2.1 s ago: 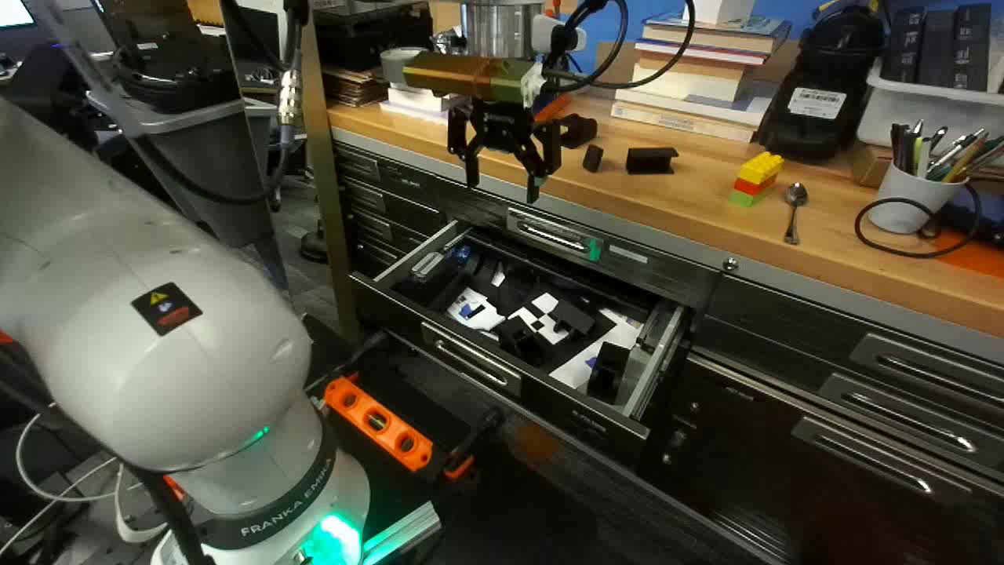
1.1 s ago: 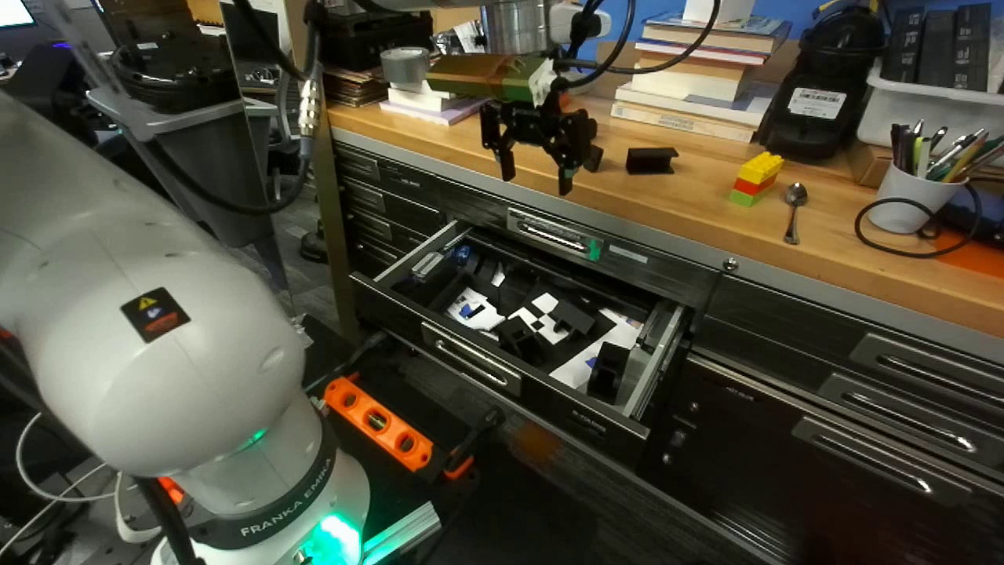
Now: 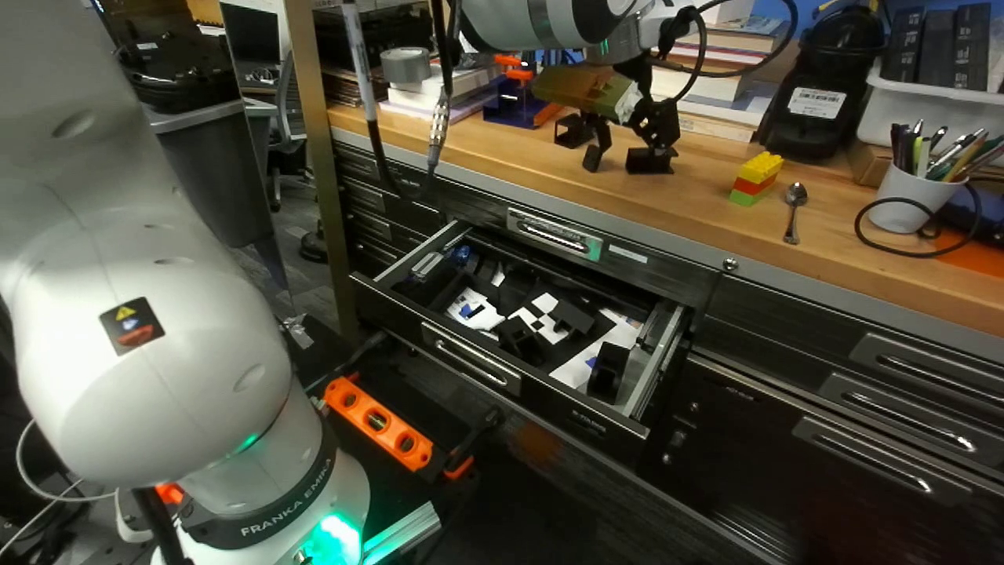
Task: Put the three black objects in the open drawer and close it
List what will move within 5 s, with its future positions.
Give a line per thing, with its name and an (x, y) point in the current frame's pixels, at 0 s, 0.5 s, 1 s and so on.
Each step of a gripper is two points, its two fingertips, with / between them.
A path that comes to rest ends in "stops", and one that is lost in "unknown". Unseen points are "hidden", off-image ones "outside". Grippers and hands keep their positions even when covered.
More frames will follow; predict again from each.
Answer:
small black block: (593, 157) (593, 157) (593, 157) (593, 157) (593, 157) (593, 158) (591, 170) (588, 183) (553, 226) (521, 266) (516, 283)
gripper: (655, 164)/(608, 151) (626, 152)/(586, 133) (611, 163)/(573, 144) (607, 176)/(570, 157) (611, 176)/(574, 157) (612, 175)/(582, 159) (609, 171)/(597, 166) (596, 193)/(582, 189) (558, 221)/(545, 216) (535, 267)/(526, 259) (521, 293)/(513, 283)

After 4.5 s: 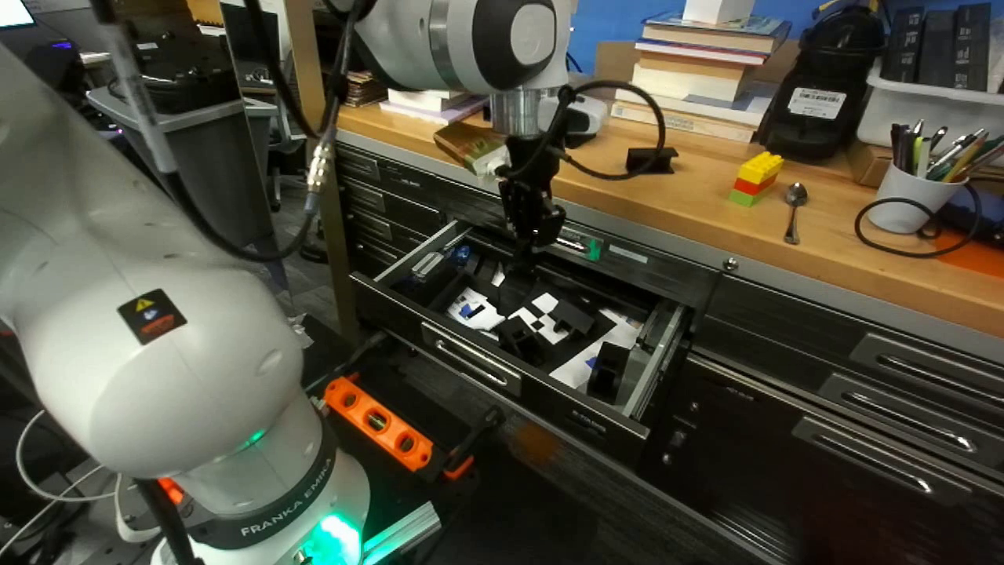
small black block: (521, 265) (516, 282) (512, 299) (508, 297) (512, 304) (512, 328) (510, 337) stops
gripper: (536, 264)/(527, 256) (522, 292)/(514, 282) (506, 298)/(499, 288) (504, 298)/(497, 289) (515, 304)/(508, 295) (525, 311)/(511, 295) (545, 309)/(520, 282) (595, 261)/(562, 237) (610, 175)/(570, 159) (662, 160)/(620, 144) (694, 171)/(658, 153)

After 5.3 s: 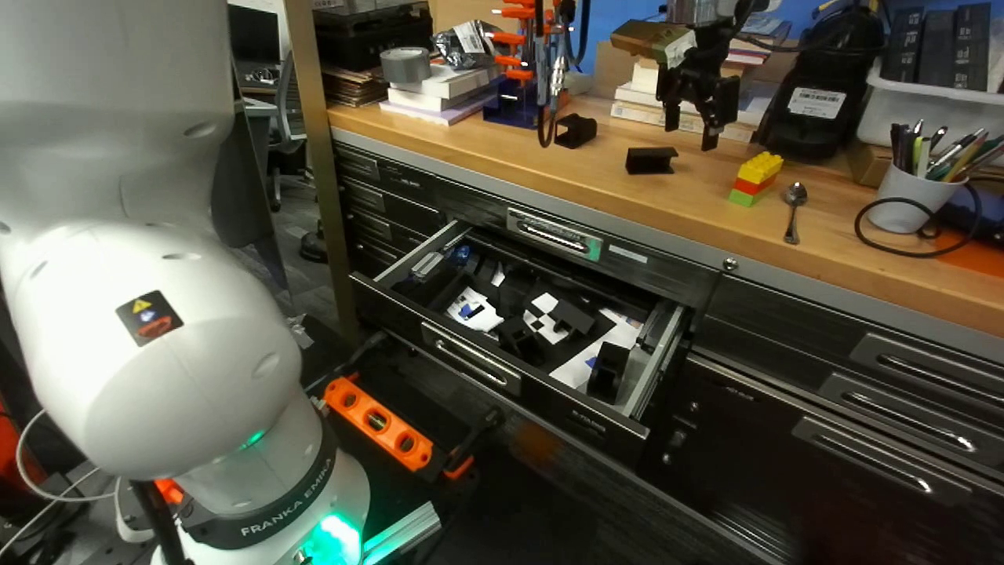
long black channel piece: (651, 160) (651, 160) (651, 160) (647, 160) (644, 162) (640, 163) (639, 161) (638, 145) (599, 157) (549, 193) (509, 240)
gripper: (710, 149)/(674, 132) (690, 157)/(661, 136) (675, 175)/(652, 153) (665, 178)/(644, 155) (656, 176)/(636, 156) (644, 178)/(636, 169) (644, 177)/(636, 169) (649, 157)/(638, 151) (607, 168)/(598, 162) (552, 208)/(548, 199) (508, 259)/(509, 248)

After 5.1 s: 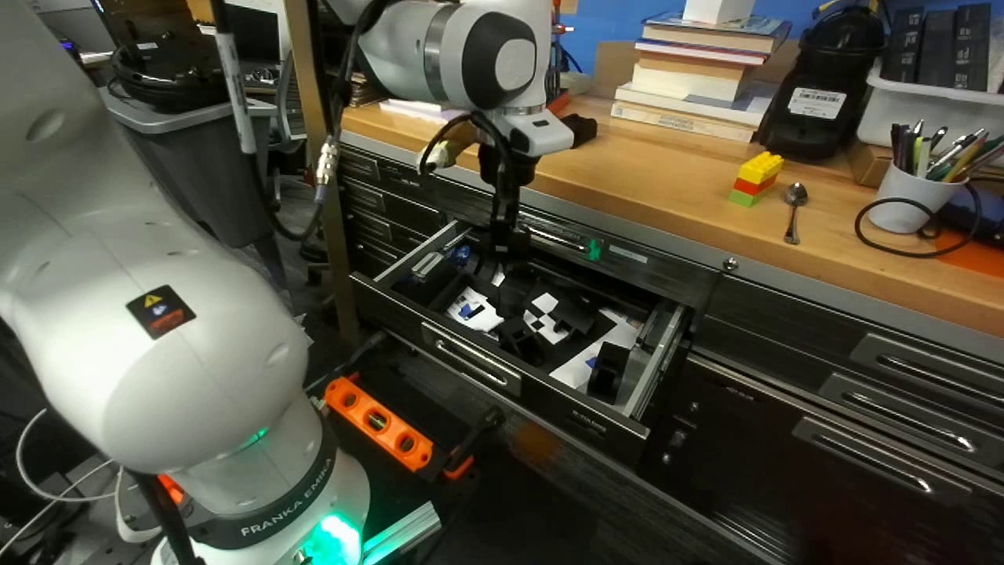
long black channel piece: (504, 246) (506, 265) (508, 281) (507, 283) (500, 285) stops
gripper: (504, 262)/(506, 251) (494, 287)/(501, 276) (520, 292)/(528, 281) (525, 280)/(534, 269) (512, 283)/(522, 273) (497, 289)/(517, 271) (491, 286)/(516, 264) (513, 207)/(530, 189) (571, 153)/(563, 135) (602, 144)/(574, 126) (596, 122)/(558, 107)

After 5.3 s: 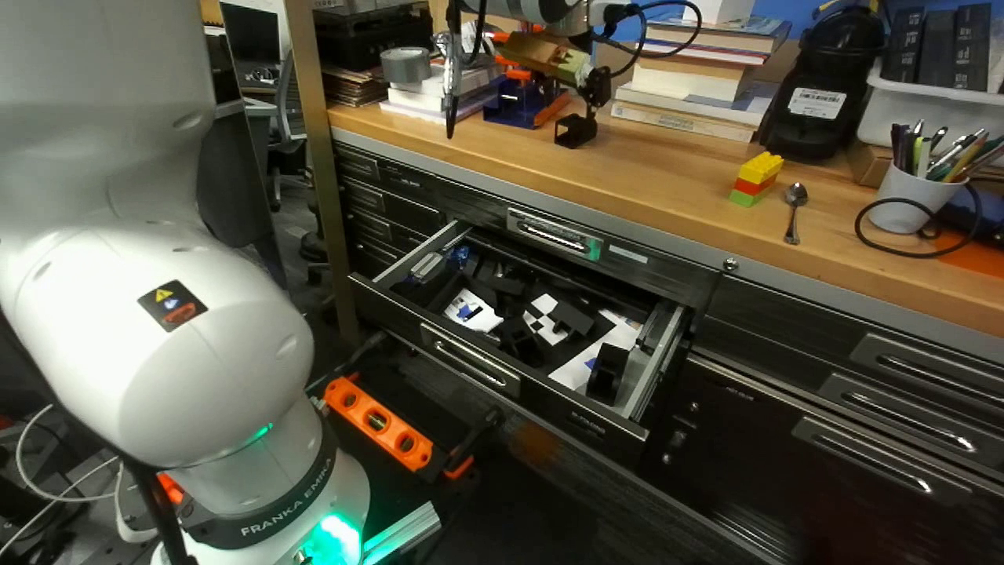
black hollow bracket: (576, 130) (575, 131) (574, 132) (569, 125) (563, 117) (554, 112) (527, 124) (498, 181) (513, 244) (531, 301) (547, 329)
gripper: (590, 119)/(551, 106) (586, 138)/(548, 126) (586, 145)/(552, 135) (583, 145)/(561, 140) (574, 146)/(553, 143) (561, 121)/(543, 117) (527, 137)/(515, 131) (495, 198)/(489, 190) (516, 262)/(505, 247) (545, 297)/(530, 277) (536, 326)/(518, 306)

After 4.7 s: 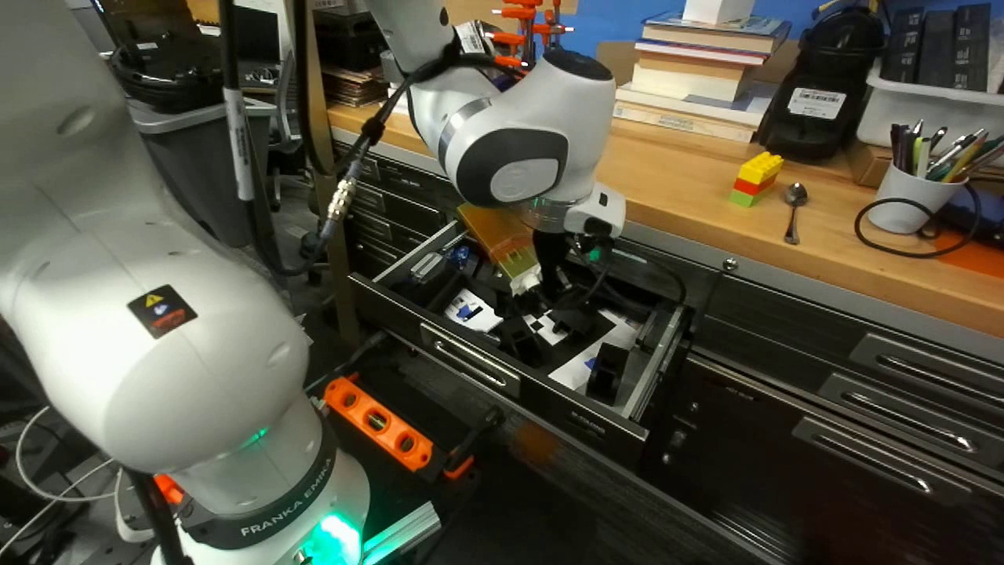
black hollow bracket: (543, 319) (550, 339) (559, 358) (564, 369) (558, 370) stops
gripper: (541, 311)/(524, 291) (533, 340)/(515, 320) (550, 367)/(531, 346) (560, 385)/(541, 362) (555, 385)/(533, 354) (560, 393)/(530, 350) (576, 387)/(544, 350) (560, 374)/(542, 340) (509, 367)/(517, 334) (496, 365)/(520, 334) (479, 366)/(510, 341)

